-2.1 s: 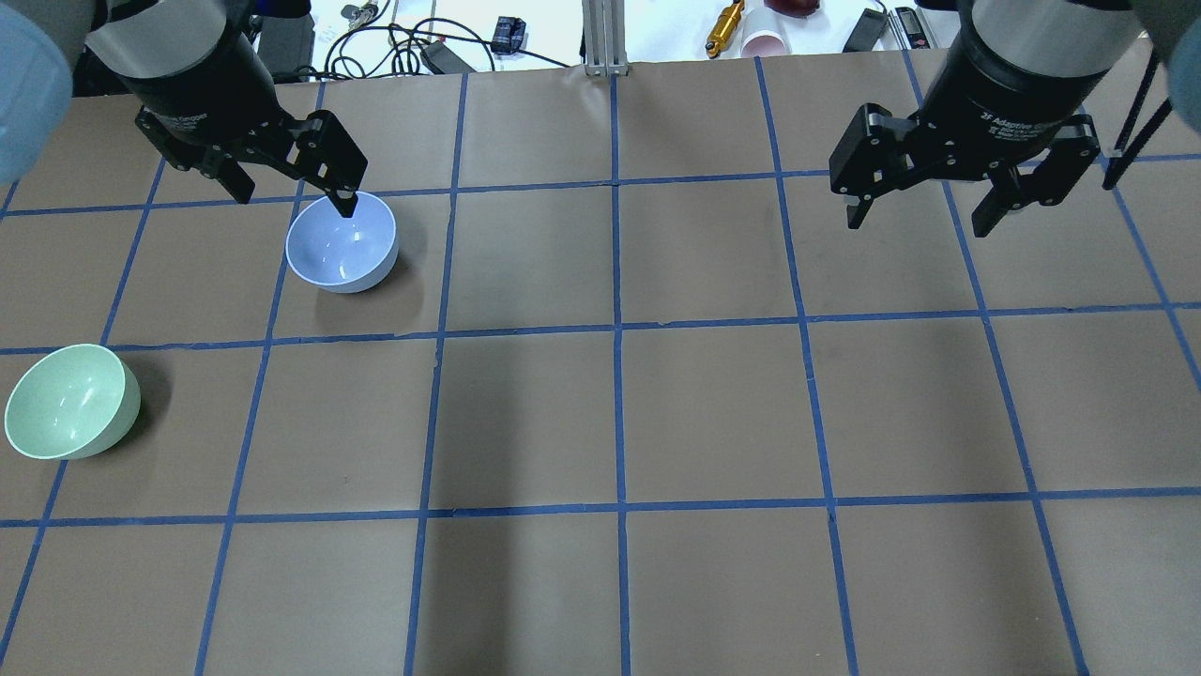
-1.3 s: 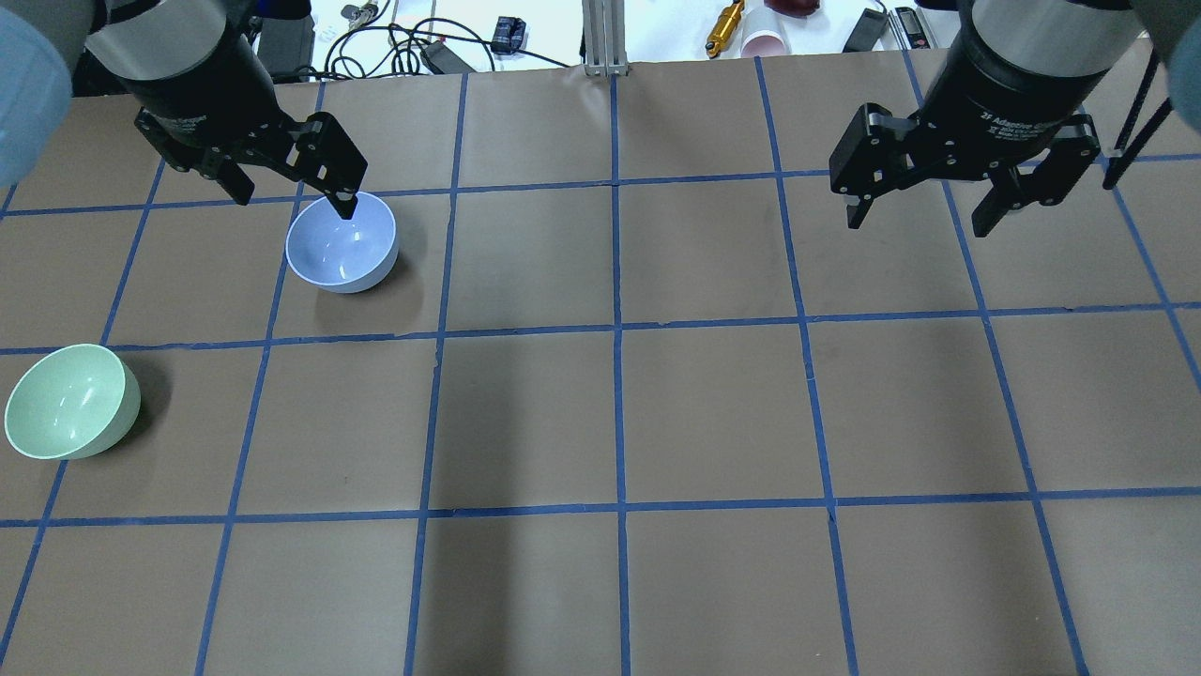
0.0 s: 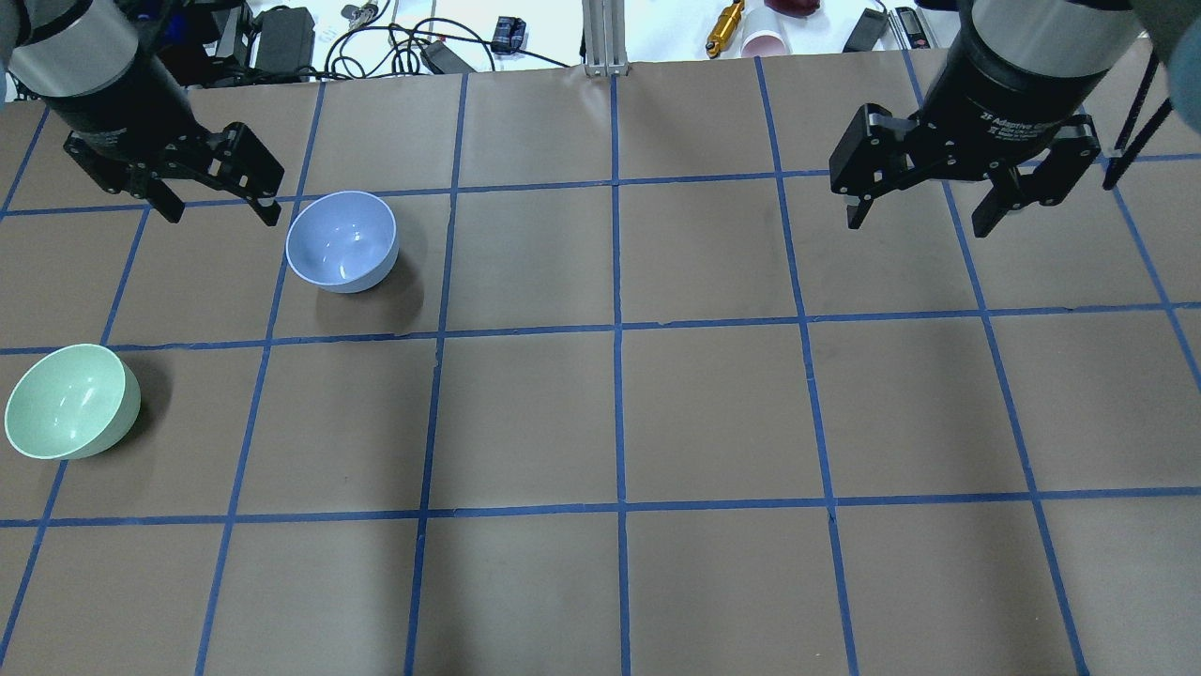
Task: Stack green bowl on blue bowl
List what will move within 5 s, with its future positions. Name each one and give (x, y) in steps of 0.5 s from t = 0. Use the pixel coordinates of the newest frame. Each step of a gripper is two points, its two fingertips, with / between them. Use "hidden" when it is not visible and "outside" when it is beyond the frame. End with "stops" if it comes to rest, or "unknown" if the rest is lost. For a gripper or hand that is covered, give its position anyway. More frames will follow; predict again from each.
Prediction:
robot's left gripper: (183, 216)/(271, 219) (111, 267)/(188, 265) (39, 303)/(111, 298) outside/(59, 342) outside/(48, 377) (19, 392)/(73, 389) (33, 412)/(82, 411) (35, 425)/(85, 423) (41, 426)/(82, 424) (61, 427)/(72, 427) (59, 424)/(69, 424)

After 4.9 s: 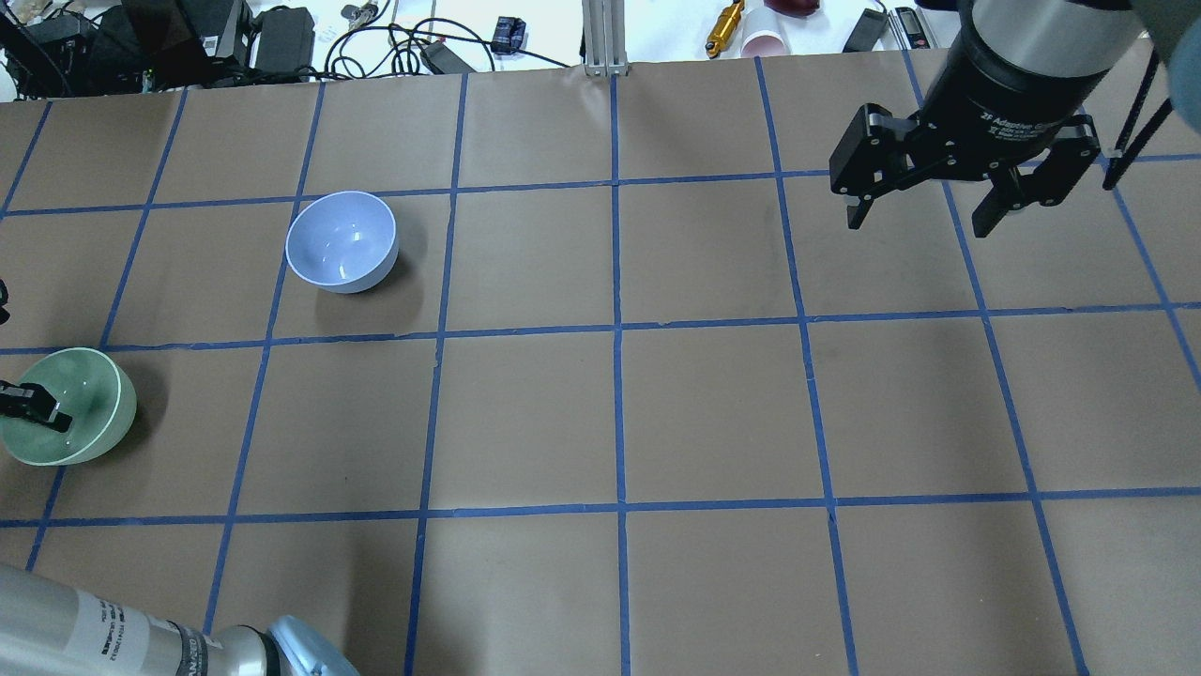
green bowl: (68, 406) (69, 404) (68, 396) (63, 374) (70, 341) (129, 290) (190, 242) (230, 200) (271, 191) (298, 196) (311, 203)
robot's left gripper: (60, 425)/(70, 425) (57, 419)/(66, 419) (53, 414)/(60, 414) (33, 393)/(39, 393) (43, 356)/(49, 356) (102, 301)/(108, 301) (167, 257)/(173, 257) (204, 218)/(210, 216) (242, 220)/(248, 218) (271, 225)/(276, 223) (282, 232)/(288, 230)

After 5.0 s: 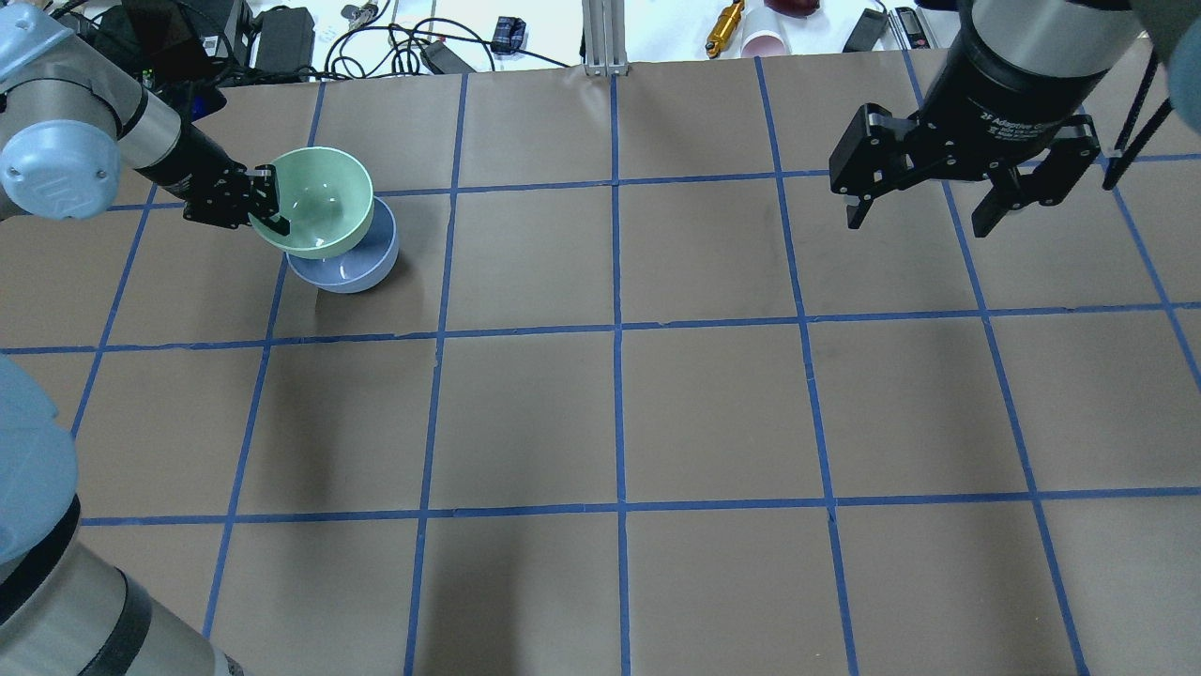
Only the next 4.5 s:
green bowl: (312, 203) (317, 211) (326, 224) (334, 235) stops
robot's left gripper: (283, 232)/(288, 230) (289, 241)/(294, 238) (280, 248)/(305, 238) (251, 237)/(307, 215) (240, 210)/(313, 197) (271, 192)/(356, 185) stops

